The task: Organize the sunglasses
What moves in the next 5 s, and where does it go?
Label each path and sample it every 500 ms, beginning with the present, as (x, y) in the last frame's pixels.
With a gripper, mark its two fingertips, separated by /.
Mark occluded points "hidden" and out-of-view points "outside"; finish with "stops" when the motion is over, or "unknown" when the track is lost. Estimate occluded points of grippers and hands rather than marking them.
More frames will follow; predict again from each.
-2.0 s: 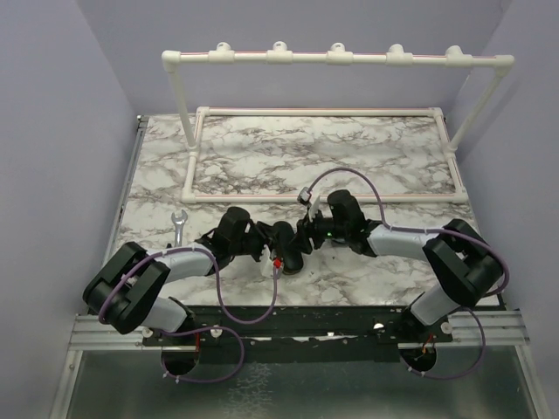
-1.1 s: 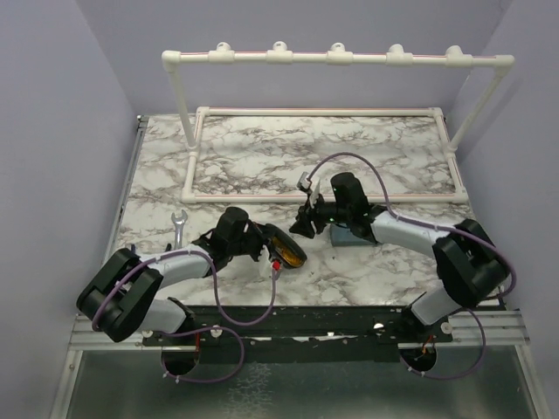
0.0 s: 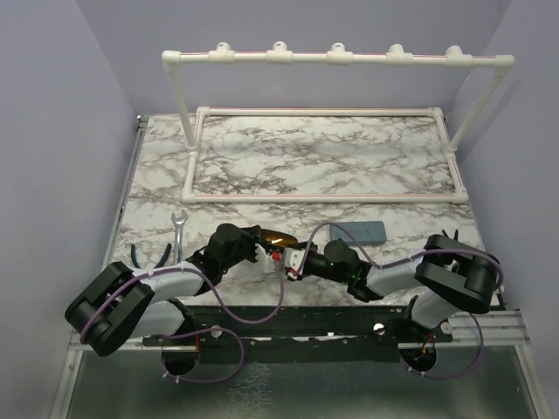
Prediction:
orange sunglasses: (274, 240) (273, 243) (272, 247) stops
robot's right gripper: (279, 260)/(282, 244) (279, 258)/(281, 246) (284, 263)/(283, 256) (286, 266)/(285, 254) (285, 265)/(286, 253) (289, 259)/(289, 250) (287, 258)/(286, 253) (287, 254)/(287, 251) (288, 247)/(287, 245) (287, 247)/(286, 243) (285, 255)/(285, 255)

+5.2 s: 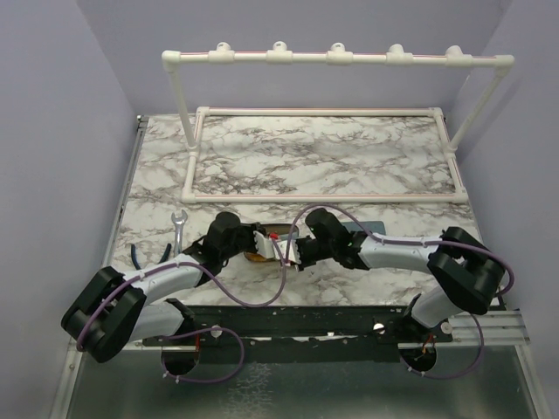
orange sunglasses: (268, 251) (277, 240) (278, 247) stops
robot's right gripper: (284, 257)/(284, 257) (286, 241)/(286, 241) (284, 247)/(284, 247) (283, 249)/(283, 249) (283, 248)/(283, 248) (283, 244)/(284, 242) (285, 249)/(285, 249) (286, 252)/(286, 252) (283, 251)/(283, 251) (283, 251)/(284, 247) (283, 246)/(284, 239)

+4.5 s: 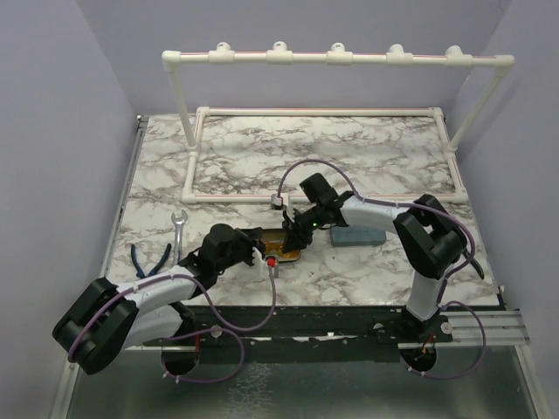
black glasses case: (275, 245) (274, 246) (273, 246) (273, 246) (273, 248) (272, 251) (271, 254) (272, 258) (279, 246) (282, 241) (284, 238)
orange sunglasses: (278, 251) (276, 251) (276, 250) (276, 252) (275, 252) (274, 254) (273, 258) (272, 262) (278, 250) (281, 244) (284, 240)
robot's left gripper: (262, 230)/(262, 230) (262, 231)/(262, 231) (263, 230)/(263, 230) (262, 230)/(262, 231) (261, 232)/(261, 232) (259, 236)/(259, 236) (259, 237)/(259, 237) (260, 238)/(260, 238) (257, 235)/(256, 237) (255, 221)/(254, 229) (252, 225)/(250, 240)
robot's right gripper: (283, 251)/(284, 247) (284, 245)/(284, 239) (275, 240)/(275, 239) (273, 246)/(274, 246) (273, 244)/(274, 242) (268, 237)/(271, 221) (270, 242)/(271, 238) (271, 242)/(272, 240) (280, 232)/(280, 230) (288, 224)/(289, 222) (291, 222)/(292, 220)

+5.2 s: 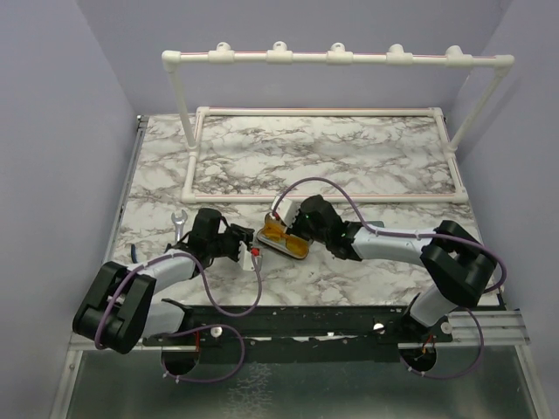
black glasses case: (285, 237) (284, 239) (283, 241) (281, 241) (277, 237) (275, 238) (273, 243) (273, 245) stops
orange sunglasses: (285, 239) (284, 240) (283, 242) (281, 243) (278, 241) (275, 242) (273, 246) stops
robot's left gripper: (255, 231)/(253, 243) (262, 238)/(261, 245) (261, 242)/(261, 244) (261, 245)/(261, 246) (259, 241)/(259, 241) (256, 241)/(256, 241) (256, 243)/(255, 244) (254, 245)/(254, 246) stops
robot's right gripper: (291, 221)/(291, 220) (286, 223)/(287, 222) (286, 222)/(286, 222) (281, 232)/(281, 231) (271, 263)/(271, 261) (278, 268)/(279, 262) (277, 259)/(283, 235) (281, 244)/(283, 237) (283, 233)/(286, 227) (282, 228)/(287, 215) (265, 251)/(269, 238)

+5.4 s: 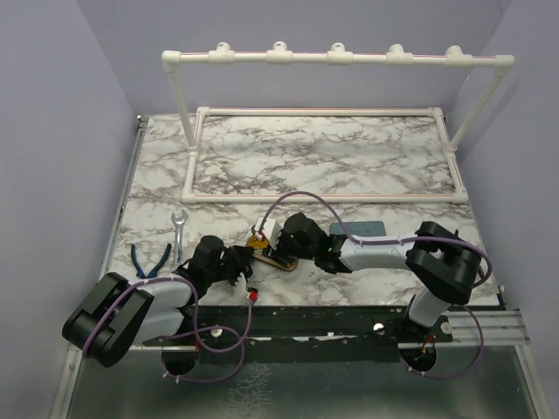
black glasses case: (273, 249) (271, 251) (271, 252) (272, 251) (273, 251) (272, 254) (270, 253) (272, 251) (277, 241) (295, 233) (290, 238)
robot's left gripper: (253, 250)/(252, 252) (252, 250)/(251, 253) (252, 251)/(251, 253) (252, 251)/(251, 252) (252, 250)/(251, 252) (252, 250)/(251, 251) (252, 249)/(252, 251) (252, 249)/(251, 250) (251, 245)/(249, 251) (247, 230)/(246, 242) (237, 230)/(240, 246)
robot's right gripper: (267, 255)/(271, 242) (266, 262)/(269, 252) (270, 262)/(273, 250) (265, 261)/(271, 244) (275, 219)/(278, 215) (265, 240)/(266, 237) (266, 257)/(277, 234) (271, 268)/(276, 242) (275, 257)/(282, 242) (297, 245)/(305, 229) (295, 251)/(294, 223)

